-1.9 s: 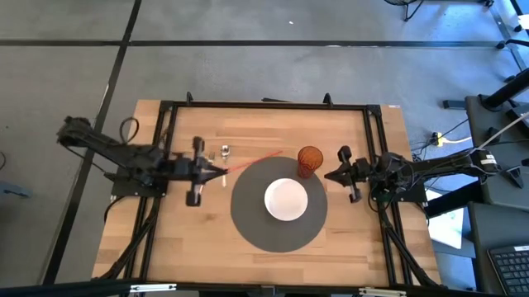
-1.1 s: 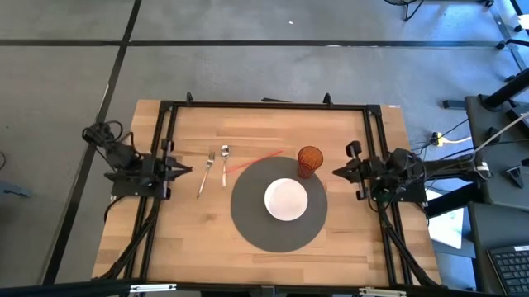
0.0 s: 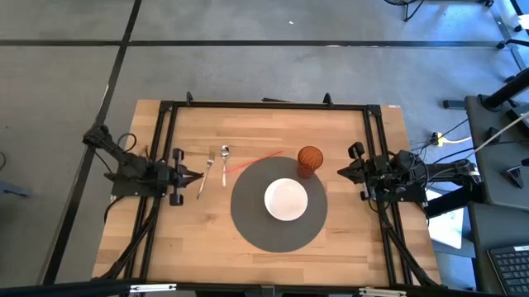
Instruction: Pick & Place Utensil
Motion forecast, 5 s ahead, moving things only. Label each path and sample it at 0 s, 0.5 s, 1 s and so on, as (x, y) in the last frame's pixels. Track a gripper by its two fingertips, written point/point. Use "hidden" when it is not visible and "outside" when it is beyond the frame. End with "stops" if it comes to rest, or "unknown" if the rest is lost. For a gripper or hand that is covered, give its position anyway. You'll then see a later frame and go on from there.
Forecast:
robot's left gripper: (203, 175)/(203, 175) (208, 166)/(208, 166) (210, 163)/(210, 164) (210, 161)/(210, 161) (211, 173)/(211, 173) stops
robot's right gripper: (337, 173)/(336, 172) (337, 173)/(337, 172) (337, 173)/(336, 172) (335, 171)/(335, 170) (335, 171)/(335, 171) (336, 171)/(336, 170) (316, 157)/(316, 157) (259, 157)/(259, 156) (248, 172)/(245, 164) (236, 170)/(233, 158) (236, 172)/(234, 160)

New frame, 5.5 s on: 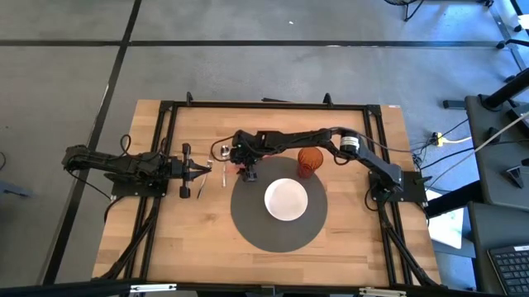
red straw: (252, 162) (246, 163) (239, 165) (235, 167) (272, 163) (304, 160) (317, 156) (306, 156) (307, 156) (306, 159) (305, 162)
robot's right gripper: (237, 174)/(236, 163) (237, 169)/(237, 169) (226, 168)/(226, 168) (233, 166)/(233, 166) (270, 152)/(270, 152) (313, 155)/(313, 155) (318, 146)/(318, 146) (303, 148)/(303, 148) (306, 148)/(306, 148) (305, 152)/(305, 152) (301, 155)/(302, 155)

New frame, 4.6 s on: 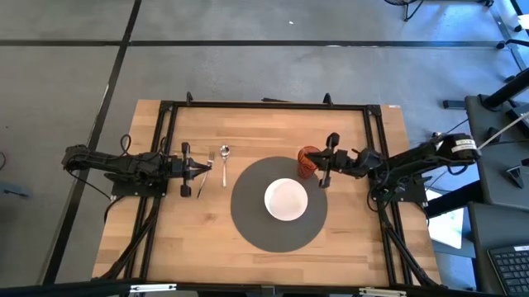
robot's left gripper: (212, 168)/(212, 168) (212, 168)/(212, 168) (212, 168)/(212, 168) (212, 168)/(212, 168) (212, 167)/(212, 168) (211, 167)/(212, 168) (211, 167)/(212, 168) (212, 167)/(212, 168) (212, 167)/(212, 168) (212, 160)/(212, 160) (219, 159)/(220, 159)
robot's right gripper: (304, 153)/(304, 153) (301, 156)/(302, 154) (306, 156)/(308, 146) (325, 163)/(326, 157) (335, 178)/(335, 178) (332, 172)/(332, 172) (330, 170)/(330, 170) (333, 171)/(333, 171) stops

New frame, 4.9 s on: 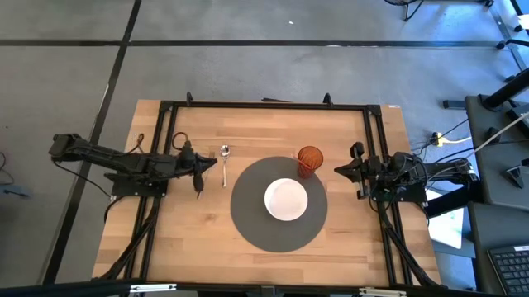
metal spoon: (225, 163) (225, 163) (224, 163) (224, 163) (223, 164) (225, 167) hidden hidden hidden (270, 188) (270, 187)
metal fork: (206, 174) (206, 174) (206, 174) (206, 174) (206, 174) (206, 174) (199, 173) (194, 172) stops
robot's left gripper: (217, 160)/(218, 161) (231, 163)/(231, 163) (229, 165)/(231, 167) (224, 162)/(229, 167) (222, 165)/(226, 170) (225, 169)/(225, 170) (231, 165)/(231, 165) (241, 172)/(241, 172) (257, 183)/(257, 183) (270, 185)/(270, 185) (271, 185)/(271, 185)

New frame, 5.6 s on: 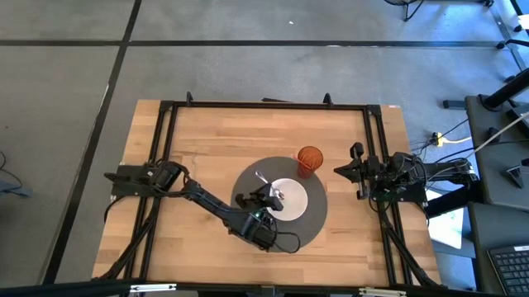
metal spoon: (270, 186) (269, 188) (268, 192) (269, 187) (270, 183) (282, 190) stops
robot's left gripper: (270, 183)/(270, 183) (270, 186)/(269, 186) (269, 191)/(268, 191) (269, 186)/(269, 186) (270, 181)/(269, 181) (271, 180)/(266, 179) (229, 162)/(230, 165) (214, 158)/(214, 158) (227, 155)/(227, 155) (199, 149)/(199, 150) (199, 145)/(199, 145)

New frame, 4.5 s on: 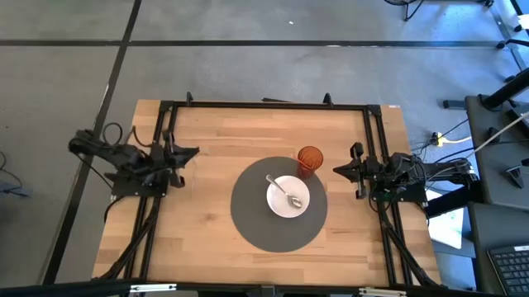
metal fork: (194, 172) (194, 172) (194, 172) (194, 172) (194, 172) (194, 172) (194, 172) (194, 172) hidden hidden (270, 193)
robot's left gripper: (199, 149)/(199, 150) (199, 145)/(199, 145) (211, 158)/(211, 158) (197, 167)/(197, 167) (200, 174)/(205, 180) (198, 167)/(204, 172) (192, 167)/(196, 170) (196, 168)/(197, 169) (215, 173)/(215, 173) (244, 188)/(244, 188) (273, 201)/(273, 201)

